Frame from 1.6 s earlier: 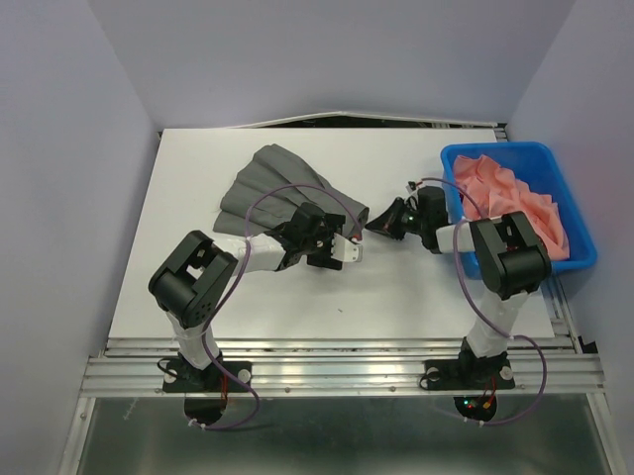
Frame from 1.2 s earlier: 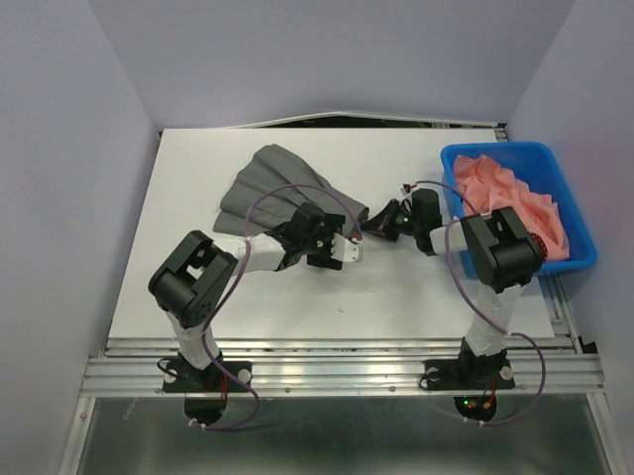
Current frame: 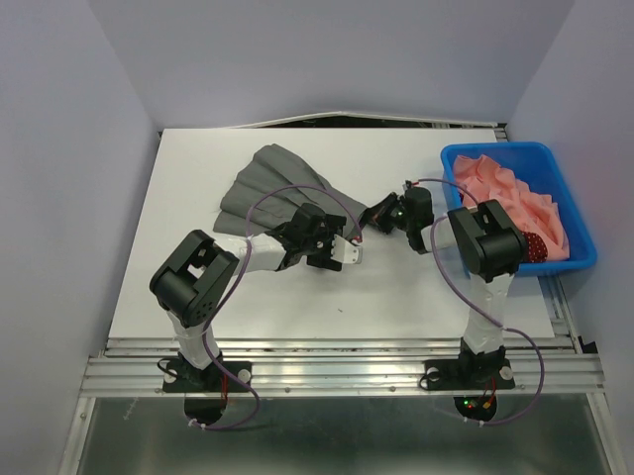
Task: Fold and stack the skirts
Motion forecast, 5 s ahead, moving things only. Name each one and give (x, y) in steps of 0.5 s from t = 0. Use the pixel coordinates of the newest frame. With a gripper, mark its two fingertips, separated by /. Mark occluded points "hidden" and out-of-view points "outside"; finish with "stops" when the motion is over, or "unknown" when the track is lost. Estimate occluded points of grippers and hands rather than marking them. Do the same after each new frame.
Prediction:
robot's left gripper: (333, 223)/(330, 253) (335, 226)/(331, 255) (353, 198)/(355, 214) (340, 242)/(343, 251) (344, 243)/(352, 258) (308, 178)/(324, 195) (248, 195)/(263, 210) (233, 198)/(241, 220) (236, 197)/(240, 218) (237, 218)/(237, 218) (237, 203)/(238, 226)
robot's right gripper: (358, 213)/(358, 213) (361, 215)/(361, 215) (361, 215)/(361, 215) (362, 215)/(362, 215) (362, 216)/(362, 216) (365, 228)/(368, 229) (384, 253)/(391, 252) (329, 251)/(337, 242) (333, 249)/(335, 246) stops

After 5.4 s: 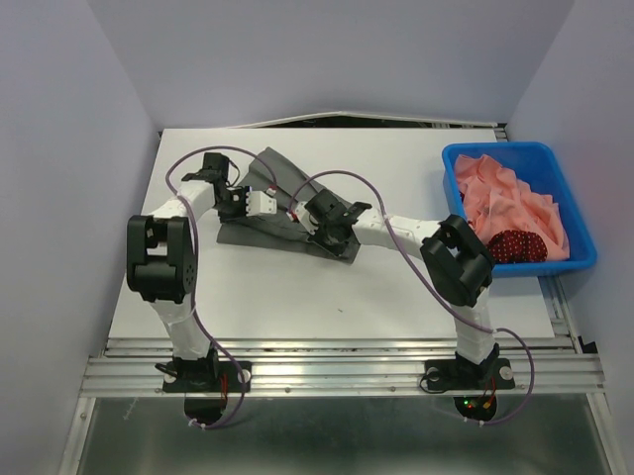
gray pleated skirt: (291, 213) (293, 216) (295, 219) (302, 234) (308, 244) (314, 244) (315, 238) (314, 239) (311, 241) (306, 252) (325, 273)
robot's left gripper: (241, 215)/(241, 215) (234, 241)/(234, 241) (237, 227)/(238, 229) (224, 181)/(235, 198) (252, 250)/(259, 259) (273, 228)/(281, 237) (256, 226)/(268, 258) (298, 286)/(296, 319) (309, 282)/(309, 294) (311, 299)/(311, 299) (310, 329)/(310, 329)
robot's right gripper: (336, 247)/(336, 247) (339, 248)/(339, 248) (336, 257)/(336, 257) (297, 275)/(307, 260) (347, 268)/(352, 263) (346, 285)/(352, 280) (335, 257)/(342, 250) (329, 266)/(335, 261) (328, 266)/(334, 261) (320, 265)/(329, 257) (314, 198)/(326, 189)

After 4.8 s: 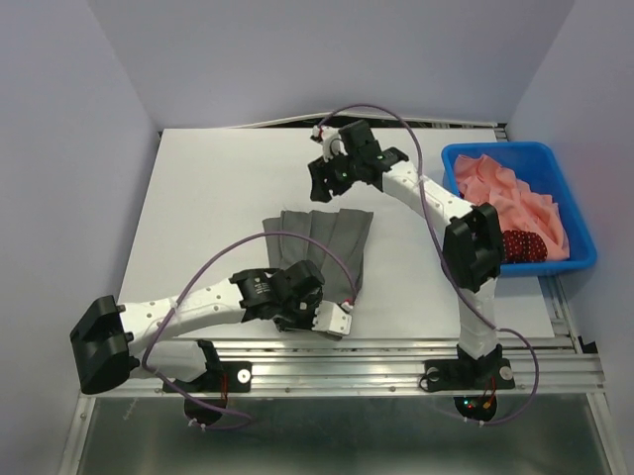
gray pleated skirt: (319, 265) (334, 284) (331, 286) (329, 288) (329, 286) (330, 285) (328, 272) (261, 244) (220, 218) (201, 191) (195, 180)
robot's left gripper: (308, 322)/(308, 322) (315, 324)/(315, 324) (327, 275)/(327, 275) (328, 256)/(328, 262) (305, 214)/(313, 232) (325, 262)/(349, 274) (322, 266)/(350, 273) (264, 230)/(288, 243) (211, 216)/(229, 231) (195, 179)/(213, 194) (185, 153)/(206, 171)
robot's right gripper: (311, 200)/(324, 190) (319, 225)/(323, 222) (305, 264)/(307, 263) (302, 265)/(308, 260) (326, 197)/(345, 189) (376, 198)/(403, 188) (401, 199)/(430, 193) (399, 209)/(427, 203) (400, 215)/(428, 210) (400, 215)/(428, 210) (402, 205)/(431, 199)

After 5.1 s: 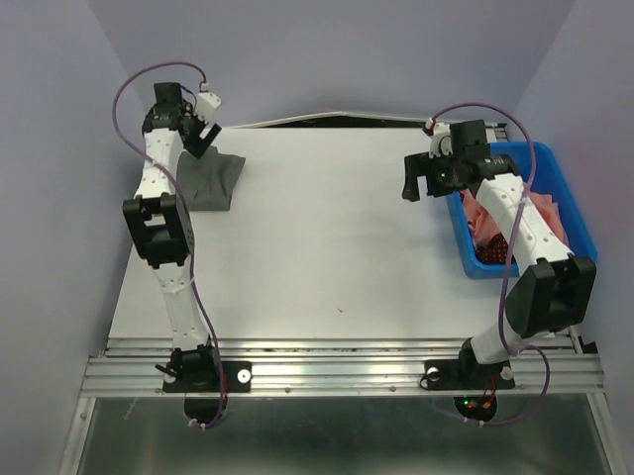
red polka-dot skirt: (513, 245) (513, 245) (513, 245) (512, 244) (532, 206) (517, 152) (402, 144) (353, 201) (340, 232) (327, 248) (333, 253)
robot's left gripper: (176, 130)/(201, 148) (174, 89)/(213, 111) (258, 173)/(282, 194) (254, 175)/(279, 195) (251, 172)/(277, 191) (241, 157)/(271, 171) (231, 158)/(262, 170) (228, 183)/(257, 196) (237, 208)/(260, 220) (234, 202)/(258, 212) (264, 209)/(283, 225)
robot's right gripper: (404, 195)/(434, 188) (457, 184)/(491, 176) (529, 236)/(567, 229) (527, 242)/(527, 242) (586, 143)/(586, 143) (588, 41)/(588, 41) (455, 17)/(455, 17) (387, 151)/(387, 151) (371, 209)/(371, 209) (364, 299)/(364, 292) (367, 279)/(375, 255)

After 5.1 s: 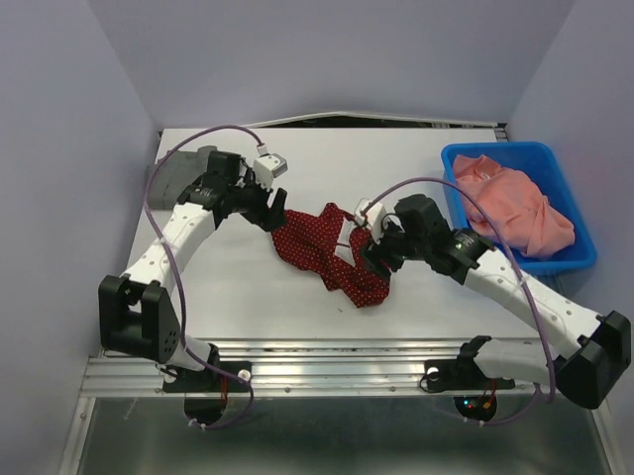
red polka-dot skirt: (334, 254) (334, 254) (334, 254) (334, 254) (333, 250) (339, 211) (333, 214) (328, 223) (324, 225) (322, 222) (329, 203)
robot's left gripper: (269, 208)/(287, 222) (317, 236)/(328, 242) (328, 239)/(338, 243) (331, 241)/(337, 243) (332, 238)/(332, 238) (275, 170)/(275, 170) (260, 236)/(260, 236) (262, 251)/(262, 251) (263, 251)/(263, 251) (263, 249)/(263, 249) (257, 213)/(257, 213)
robot's right gripper: (364, 266)/(374, 245) (372, 243)/(384, 242) (361, 240)/(372, 241) (361, 241)/(369, 243) (365, 236)/(365, 236) (418, 180)/(418, 180) (408, 240)/(408, 240) (402, 268)/(417, 258) (373, 267)/(383, 255) (372, 271)/(380, 260) (395, 221)/(395, 221)

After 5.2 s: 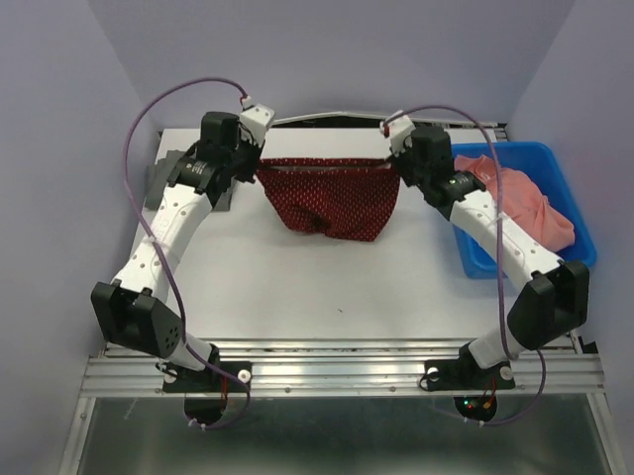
red polka-dot skirt: (332, 195) (330, 195) (326, 193) (322, 190) (319, 190) (325, 158) (327, 133) (325, 160) (324, 212) stops
robot's left gripper: (251, 165)/(251, 165) (253, 181)/(253, 181) (280, 228)/(280, 228) (242, 188)/(242, 188) (224, 166)/(224, 166) (244, 158)/(244, 158) (239, 69)/(239, 69) (257, 223)/(257, 224) (253, 251)/(265, 270) (262, 231)/(271, 239) (250, 229)/(256, 232)
robot's right gripper: (412, 162)/(412, 162) (424, 164)/(424, 164) (394, 216)/(394, 216) (419, 174)/(419, 174) (431, 135)/(431, 135) (416, 136)/(416, 136) (416, 54)/(416, 54) (399, 218)/(399, 218) (396, 274)/(406, 250) (376, 235)/(384, 223) (391, 233)/(395, 227)

